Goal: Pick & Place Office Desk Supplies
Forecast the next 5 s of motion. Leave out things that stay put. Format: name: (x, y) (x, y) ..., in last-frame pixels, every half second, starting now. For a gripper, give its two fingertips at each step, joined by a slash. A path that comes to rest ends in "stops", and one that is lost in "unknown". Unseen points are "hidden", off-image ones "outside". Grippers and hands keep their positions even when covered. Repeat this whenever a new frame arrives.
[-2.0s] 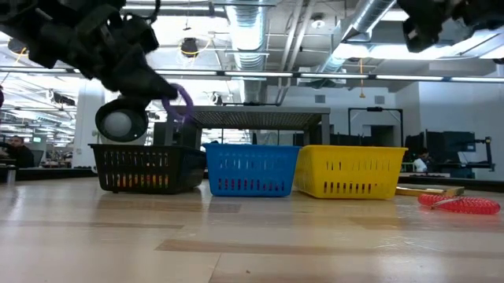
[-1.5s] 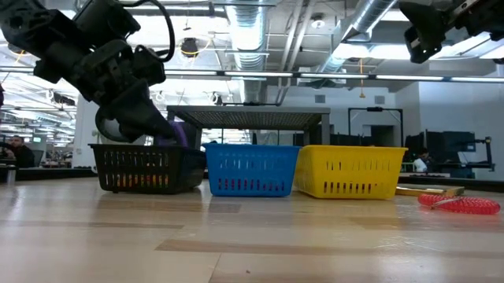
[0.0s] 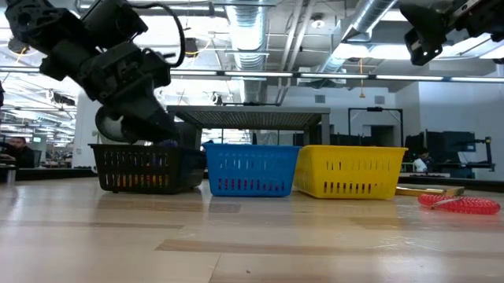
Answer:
purple coil wristband: (165, 158) (162, 165) stops
robot's left gripper: (176, 143)/(175, 131) (196, 120)/(196, 112) (234, 49)/(235, 36) (235, 46)/(235, 34) (238, 13)/(238, 1) (237, 4)/outside (236, 6)/outside outside outside outside (222, 5)/outside
robot's right gripper: outside/(402, 8) outside/(397, 16) (403, 2)/(377, 33) (403, 16)/(377, 46) outside (435, 21)/(410, 57) outside outside outside outside outside

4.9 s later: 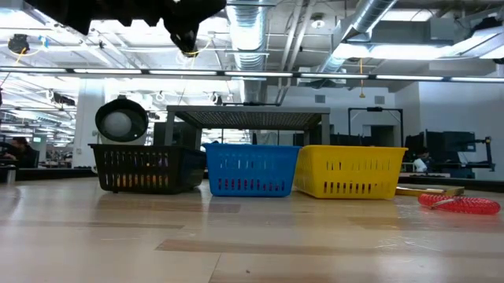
teal wristband: hidden hidden hidden hidden hidden hidden hidden (398, 24) (358, 7) hidden hidden
robot's left gripper: (223, 1)/outside (221, 4)/outside (221, 4)/outside (221, 4)/outside (221, 4)/outside (221, 4)/outside (221, 3)/outside outside outside outside outside
robot's right gripper: outside outside outside outside outside outside outside (456, 20)/(456, 20) outside outside outside

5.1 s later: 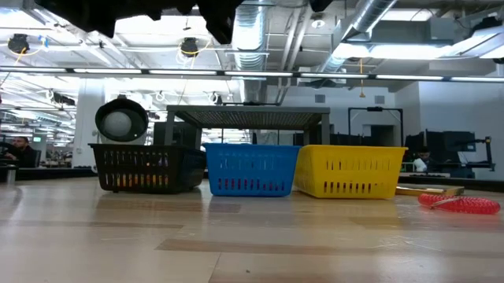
teal wristband: hidden hidden hidden hidden hidden hidden hidden (165, 10) (200, 50) (247, 86) (252, 107)
robot's left gripper: outside outside outside outside outside outside outside outside (206, 36)/(206, 36) (253, 75)/(253, 75) (253, 99)/(253, 99)
robot's right gripper: outside outside outside outside outside outside outside outside outside outside/(390, 8) outside/(369, 23)

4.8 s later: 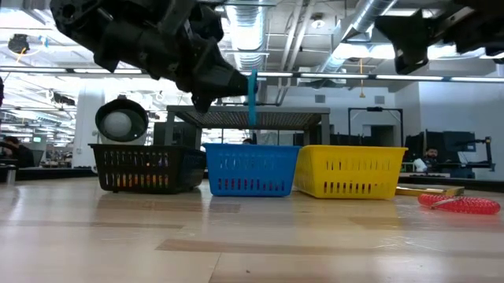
teal wristband: (253, 97) (250, 122) (251, 133) (252, 145) hidden hidden hidden hidden hidden hidden hidden
red coil wristband with key ring: (459, 204) (459, 204) (459, 204) (459, 204) (459, 204) (459, 204) (459, 204) (459, 204) (459, 204) (460, 204) (471, 200)
robot's left gripper: (255, 89)/(255, 89) (250, 107)/(250, 107) (250, 106)/(250, 106) (256, 135)/(256, 134) (260, 142)/(262, 138) (275, 68)/(275, 59) (276, 14)/(272, 0) (272, 15)/(268, 1) stops
robot's right gripper: outside/(375, 23) outside/(368, 22) outside/(368, 18) outside/(368, 16) outside/(368, 16) outside/(370, 13) (428, 34)/(387, 73) (436, 123)/(424, 137) (450, 195)/(441, 192) (449, 207)/(441, 201) (451, 207)/(446, 205)

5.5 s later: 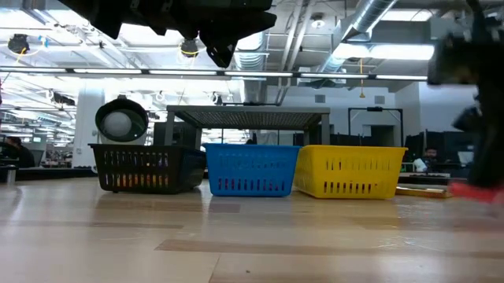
red coil wristband with key ring: (487, 193) (461, 105) (393, 34) (337, 23) (319, 24) (306, 23) (293, 21) (284, 26) (286, 28) (285, 36) (264, 21)
robot's left gripper: (272, 18)/(267, 5) outside outside (276, 36)/(277, 20) (283, 21)/(284, 5) (283, 17)/(284, 1) (284, 14)/outside (283, 24)/(284, 8) (282, 29)/(283, 24) (282, 31)/(282, 30) (269, 24)/(269, 23)
robot's right gripper: (467, 190)/(466, 191) (446, 104)/(446, 104) (375, 34)/(375, 35) (331, 29)/(331, 29) (317, 30)/(317, 30) (306, 20)/(306, 20) (281, 29)/(281, 29) (287, 25)/(287, 25) (286, 24)/(287, 24) (290, 6)/(293, 11) outside

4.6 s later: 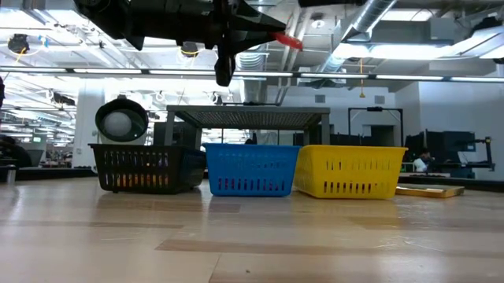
red coil wristband with key ring: (284, 39) (259, 16) hidden (158, 13) (174, 28) (190, 31) (192, 47) (184, 73) (175, 101) (166, 129) (166, 132)
robot's left gripper: (282, 31)/(282, 29) (259, 8)/(259, 7) outside (154, 4)/(153, 3) (169, 21)/(168, 19) (185, 29)/(183, 27) (187, 33)/(186, 31) (181, 75)/(180, 72) (169, 119)/(169, 117) (170, 126)/(170, 124) (168, 128)/(168, 126)
robot's right gripper: outside/(299, 4) outside outside outside outside outside outside/(425, 11) outside/(422, 16) outside/(422, 19) outside/(422, 23) outside/(422, 25)

